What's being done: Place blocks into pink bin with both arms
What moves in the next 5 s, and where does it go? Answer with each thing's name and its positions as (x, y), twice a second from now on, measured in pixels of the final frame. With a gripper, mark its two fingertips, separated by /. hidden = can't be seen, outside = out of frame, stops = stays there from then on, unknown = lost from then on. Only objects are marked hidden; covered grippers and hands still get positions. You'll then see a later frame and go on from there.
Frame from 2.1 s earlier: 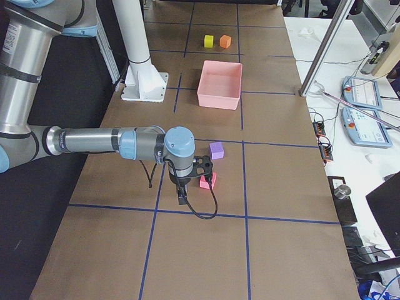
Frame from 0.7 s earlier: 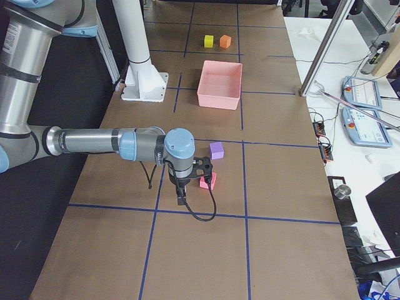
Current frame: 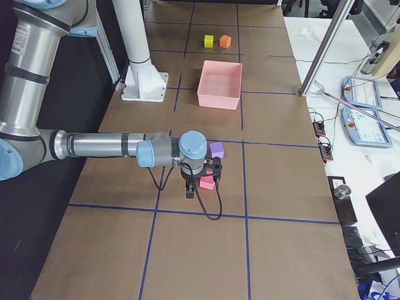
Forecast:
pink-red block: (208, 181) (208, 181) (208, 181) (208, 181) (208, 181) (209, 179) (210, 175) (213, 147) (217, 115) (214, 99) (211, 83)
robot's right gripper: (191, 174)/(190, 195) (202, 172)/(200, 190) (206, 167)/(204, 185) (209, 165)/(206, 181) (210, 167)/(207, 183) (208, 172)/(206, 188) (209, 171)/(208, 182) (213, 142)/(213, 152) (216, 107)/(216, 115) (212, 82)/(211, 89) (211, 79)/(210, 85)

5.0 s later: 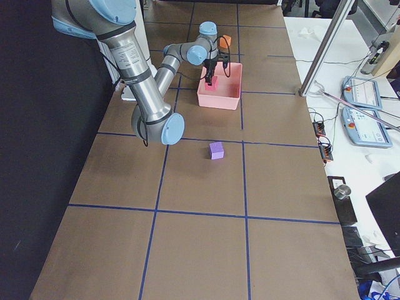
pink-red block: (211, 83) (211, 88) (210, 91) (210, 91) (210, 91) (210, 91) (210, 91) (210, 91) (210, 91) hidden hidden
yellow block: hidden hidden hidden hidden hidden hidden hidden hidden (209, 41) (211, 45) (212, 56)
robot's left gripper: outside outside outside (213, 1)/(212, 4) (214, 15)/(214, 19) (212, 30)/(213, 35) (209, 35)/(210, 41) (208, 36)/(208, 43) (207, 39)/(207, 44) (210, 43)/(210, 45) (211, 52)/(211, 54)
robot's right gripper: (211, 79)/(209, 85) (211, 84)/(209, 90) (210, 87)/(208, 94) (213, 77)/(210, 87) (211, 76)/(208, 88) (208, 90)/(206, 103) (206, 94)/(205, 107) (207, 95)/(205, 108) (208, 104)/(207, 116) (212, 117)/(214, 129) (219, 128)/(222, 141)

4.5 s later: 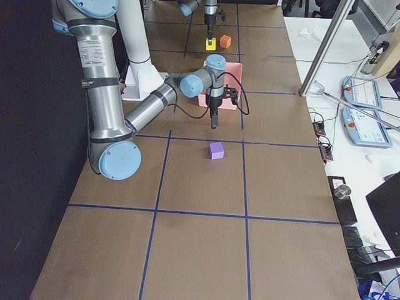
purple block: (216, 150) (216, 150) (216, 150) (216, 150) (216, 150) (216, 149) (217, 148) (218, 132) (219, 100) (221, 91) (222, 89)
yellow block: (211, 44) (212, 55) (213, 67) (211, 73) (208, 78) stops
robot's left gripper: (209, 43)/(210, 45) (211, 51)/(211, 53) (211, 65)/(212, 69) (207, 74)/(208, 78) (207, 72)/(207, 80) (207, 71)/(207, 78) (212, 57)/(212, 63) (218, 42)/(215, 48) (229, 32)/(224, 39) (238, 31)/(232, 37) (240, 30)/(234, 36)
robot's right gripper: (212, 116)/(213, 128) (219, 128)/(222, 141) (222, 133)/(225, 147) (221, 137)/(224, 150) (216, 139)/(219, 152) (214, 143)/(218, 156) (214, 144)/(217, 157) (215, 131)/(217, 139) (219, 97)/(220, 105) (220, 80)/(219, 87) (222, 83)/(221, 90)

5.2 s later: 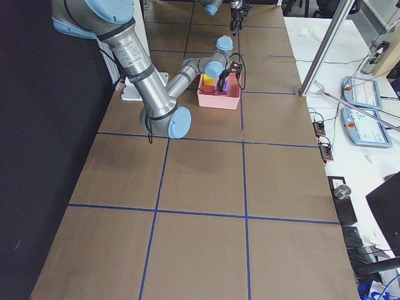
orange block: (225, 41) hidden hidden hidden hidden hidden (225, 43) (222, 55) (220, 67) (219, 73) (218, 78)
robot's left gripper: (240, 30)/(234, 36) (237, 32)/(232, 37) (233, 33)/(228, 38) (231, 35)/(226, 39) (228, 38)/(222, 43) (224, 43)/(220, 46) (226, 42)/(223, 44) (221, 55)/(219, 58) (221, 69)/(220, 73) (220, 76)/(219, 80) (218, 79)/(217, 83)
robot's right gripper: (222, 84)/(221, 91) (224, 79)/(221, 91) (223, 77)/(221, 89) (223, 76)/(220, 89) (224, 75)/(220, 88) (221, 80)/(218, 93) (216, 89)/(214, 103) (212, 100)/(211, 115) (211, 104)/(210, 119) (210, 106)/(209, 121) (210, 108)/(208, 123)

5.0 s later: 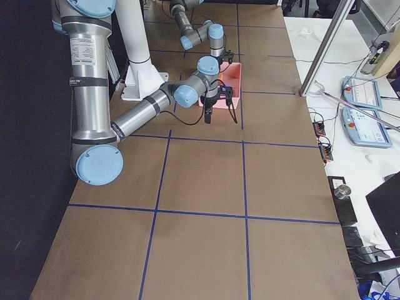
robot's left gripper: (218, 79)/(217, 83) (221, 69)/(219, 76) (219, 48)/(217, 52) (219, 20)/(215, 24) outside/(217, 4) outside outside outside stops
robot's right gripper: (210, 108)/(208, 122) (209, 109)/(207, 123) (205, 122)/(201, 138) (192, 148)/(190, 166) (186, 169)/(187, 190) (185, 171)/(185, 192) (185, 175)/(185, 196) (185, 177)/(185, 198) (185, 176)/(185, 197) (186, 176)/(186, 197) (190, 175)/(190, 196)

